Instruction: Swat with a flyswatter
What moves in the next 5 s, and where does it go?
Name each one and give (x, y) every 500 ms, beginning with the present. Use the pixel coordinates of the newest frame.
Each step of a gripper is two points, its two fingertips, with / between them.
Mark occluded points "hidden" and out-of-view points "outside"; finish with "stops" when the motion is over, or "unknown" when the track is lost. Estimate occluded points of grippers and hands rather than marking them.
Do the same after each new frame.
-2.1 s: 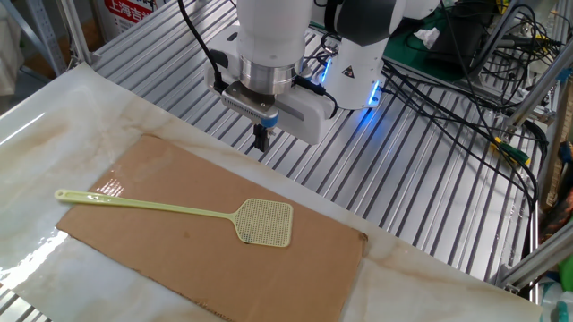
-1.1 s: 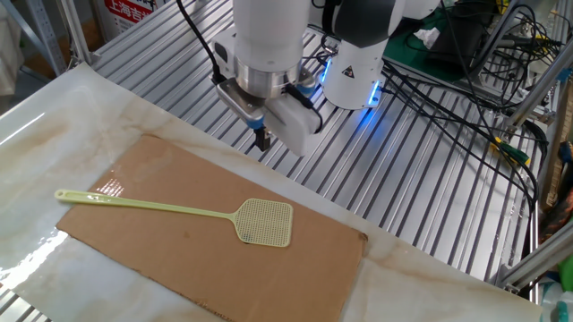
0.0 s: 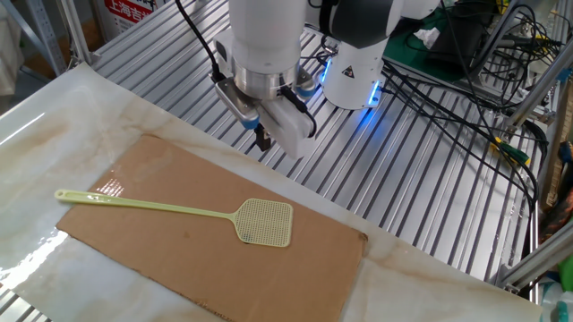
gripper: (263, 147)/(263, 147) (262, 148)/(262, 148) (259, 159)/(259, 159) (247, 166)/(247, 166) (232, 176)/(232, 176) (225, 181)/(225, 181) (225, 181)/(225, 181) (224, 181)/(224, 181) (221, 182)/(221, 182) (207, 187)/(207, 187) (189, 190)/(189, 190)

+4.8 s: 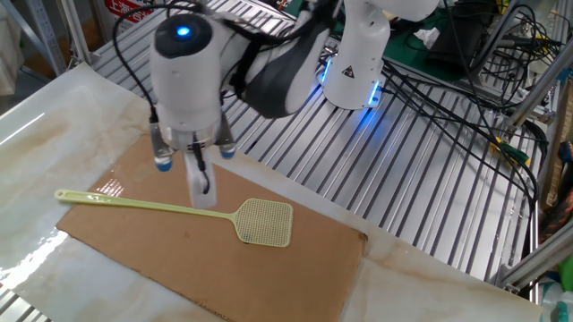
gripper: (196, 189)/(196, 189) (180, 191)/(180, 191) (171, 192)/(171, 192) (162, 197)/(162, 197) (159, 201)/(159, 201) stops

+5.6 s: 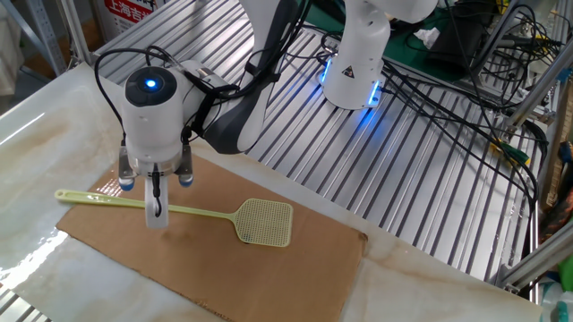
gripper: (159, 205)/(159, 205) (159, 205)/(159, 205) (158, 193)/(159, 218) (172, 186)/(170, 221) (202, 186)/(195, 220) stops

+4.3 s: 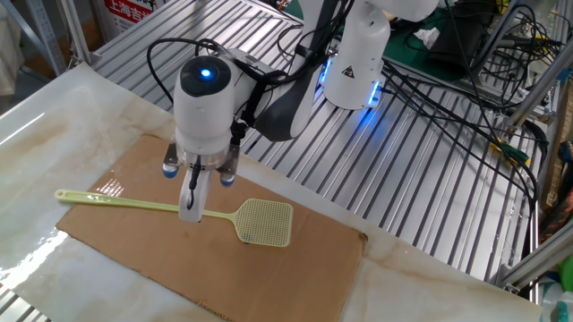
gripper: (205, 185)/(197, 219) (205, 185)/(197, 219) (205, 185)/(197, 219) (205, 185)/(197, 219) (205, 185)/(197, 219) (201, 201)/(201, 202) (200, 201)/(200, 201) (200, 201)/(200, 201) (200, 201)/(200, 201) (203, 185)/(194, 219) (196, 184)/(187, 218)

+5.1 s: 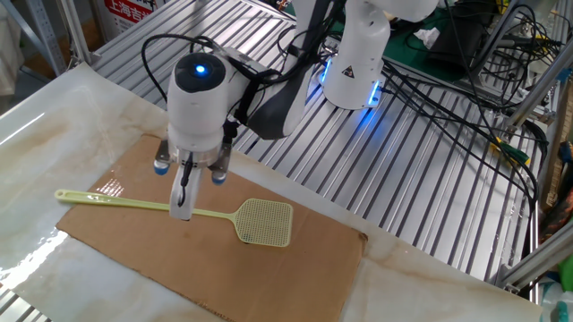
gripper: (196, 184)/(187, 217) (187, 184)/(178, 218) (152, 179)/(143, 212) (133, 180)/(125, 214) (134, 182)/(126, 215) (134, 186)/(126, 219) (136, 188)/(126, 221) stops

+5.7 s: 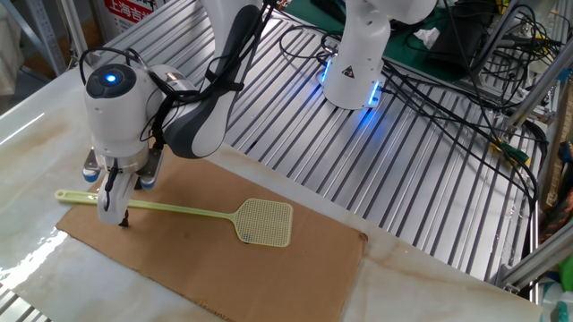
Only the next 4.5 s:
light green flyswatter: (176, 210) (176, 210) (175, 211) (175, 211) (175, 212) (175, 212) (175, 209) (175, 194) (176, 175) (177, 166)
gripper: (137, 191)/(126, 223) (137, 191)/(126, 223) (137, 191)/(126, 223) (137, 191)/(126, 223) (137, 191)/(126, 223) (137, 191)/(126, 223) (133, 205)/(132, 207) (133, 194)/(133, 196) (135, 177)/(135, 180) (135, 172)/(136, 174)

